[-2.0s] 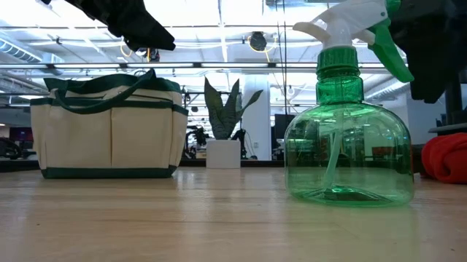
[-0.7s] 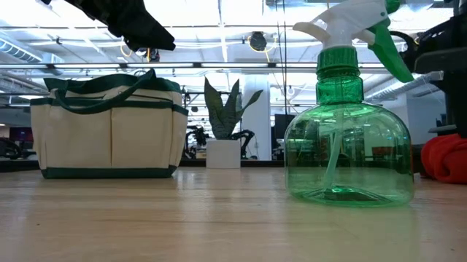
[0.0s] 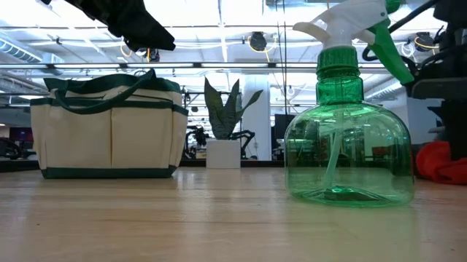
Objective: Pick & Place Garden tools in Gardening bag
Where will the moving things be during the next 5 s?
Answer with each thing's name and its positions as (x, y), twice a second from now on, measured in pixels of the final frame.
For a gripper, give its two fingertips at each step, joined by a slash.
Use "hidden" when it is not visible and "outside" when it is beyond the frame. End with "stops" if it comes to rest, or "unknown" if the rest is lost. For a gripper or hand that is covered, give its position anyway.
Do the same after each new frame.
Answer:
red and black gardening gloves: (447, 160) (439, 157) (418, 153) (396, 149) (375, 146) (337, 131) (308, 110) (287, 86) (273, 63) (265, 40) (263, 30)
robot's left gripper: (175, 47)/(173, 40) (175, 47)/(173, 41) (175, 47)/(173, 41) (175, 47)/(173, 41) (175, 47)/(173, 40) (175, 47)/(173, 40) (175, 47)/(174, 40) (175, 47)/(174, 40) (176, 46)/(175, 38) (194, 41)/(194, 32) (218, 26)/(220, 16)
robot's right gripper: (466, 165)/outside outside (435, 149)/(436, 149) (406, 139)/(407, 140) (375, 130)/(376, 131) (346, 121)/(347, 122) (322, 108)/(322, 109) (301, 92)/(301, 93) (282, 69)/(282, 70) (271, 41)/(272, 42) (269, 38)/(270, 39)

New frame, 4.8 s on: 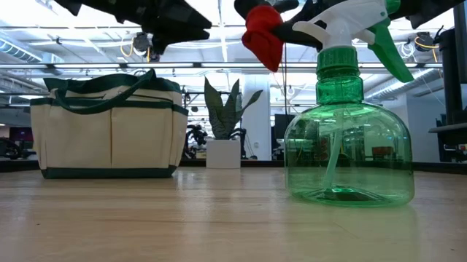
red and black gardening gloves: (263, 29) (263, 31) (263, 31) (261, 26) (255, 25) (253, 24) (253, 19) (251, 16) (250, 17) (249, 23) (247, 29)
robot's left gripper: (209, 35)/(210, 25) (226, 21)/(229, 11) (237, 28)/(240, 17) (237, 24)/(241, 13) (237, 24)/(241, 13) (239, 21)/(242, 11) (239, 24)/(242, 11) (237, 29)/(242, 16) (240, 22)/(241, 20) (239, 33)/(239, 32) (238, 34)/(238, 33)
robot's right gripper: (270, 36)/(270, 38) (269, 38)/(270, 39) (269, 38)/(270, 39) (269, 34)/(269, 35) (261, 32)/(261, 34) (259, 31)/(260, 32) (258, 25)/(259, 27) (257, 18)/(257, 20) (256, 21)/(257, 25) (256, 23)/(258, 31) (256, 27)/(258, 35)

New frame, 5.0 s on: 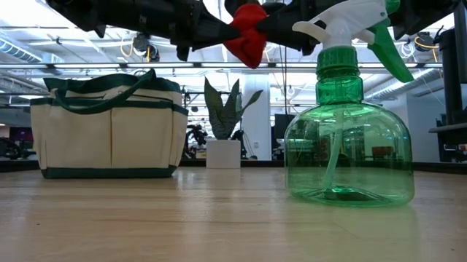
red and black gardening gloves: (247, 29) (238, 33) (230, 41) (217, 46) (198, 48) (184, 59) (169, 71) (163, 79) (156, 87) (156, 87) (158, 84)
robot's left gripper: (238, 34)/(238, 33) (233, 35)/(234, 34) (219, 41)/(219, 40) (206, 49)/(206, 48) (176, 47)/(177, 46) (162, 55)/(162, 54) (148, 72)/(149, 72) (141, 99)/(141, 99) (132, 107)/(132, 107) (130, 108)/(129, 108) (142, 92)/(142, 88)

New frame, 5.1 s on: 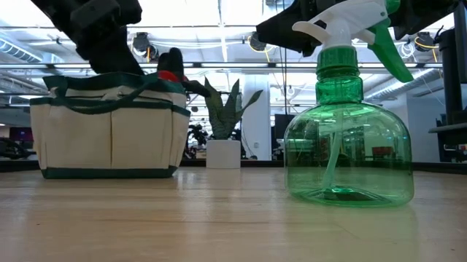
red and black gardening gloves: (163, 82) (156, 82) (150, 82) (147, 82) (147, 82) (141, 82) (134, 84) (120, 85) (89, 86) (85, 91) (87, 95)
robot's left gripper: (147, 87)/(148, 82) (137, 99)/(137, 97) (138, 97)/(138, 95) (132, 73)/(132, 64) (158, 58)/(160, 50) (163, 74)/(163, 72) (157, 79)/(157, 79) (134, 73)/(134, 73) (95, 95)/(95, 95) (92, 104)/(91, 103) (105, 66)/(105, 62)

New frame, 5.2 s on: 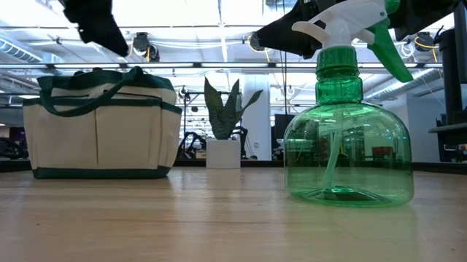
red and black gardening gloves: (88, 96) (89, 102) (94, 119) (96, 130) hidden hidden hidden hidden hidden hidden hidden
robot's left gripper: (127, 56)/(127, 51) (109, 106)/(107, 106) (92, 127)/(89, 127) (99, 129)/(95, 129) (102, 125)/(96, 124) (115, 100)/(110, 98) (119, 75)/(114, 71) (120, 75)/(116, 71) (120, 74)/(116, 70) (121, 74)/(117, 70) (128, 70)/(125, 65)
robot's right gripper: (258, 36)/(260, 43) (258, 37)/(260, 44) (258, 37)/(260, 44) (260, 40)/(260, 47) (263, 48)/(262, 52) (266, 45)/(262, 50) (280, 34)/(273, 40) (326, 32)/(310, 40) (386, 59)/(362, 71) (407, 44)/(376, 61) (417, 38)/(379, 59)

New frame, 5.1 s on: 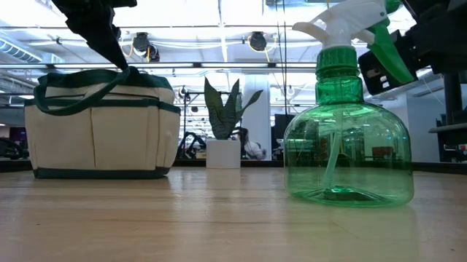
green spray bottle: (350, 120) (350, 120) (345, 117) (321, 104) (297, 90) (279, 79) (263, 70) (247, 60) (249, 42) (251, 25) (252, 15)
robot's left gripper: (128, 70)/(125, 65) (128, 70)/(125, 65) (128, 70)/(125, 65) (128, 70)/(125, 65) (139, 62)/(136, 56) (152, 50)/(150, 42) (167, 59)/(167, 52) (183, 49)/(183, 39) (202, 12)/(196, 4) outside/(203, 0) outside
robot's right gripper: (408, 40)/(373, 60) (398, 44)/(362, 65) (385, 38)/(362, 52) (353, 47)/(347, 51) (322, 32)/(318, 37) (300, 46)/(297, 50) (287, 31)/(285, 34) (278, 21)/(275, 24) (279, 14)/(276, 19) (269, 10)/(267, 16) (259, 20)/(258, 26)

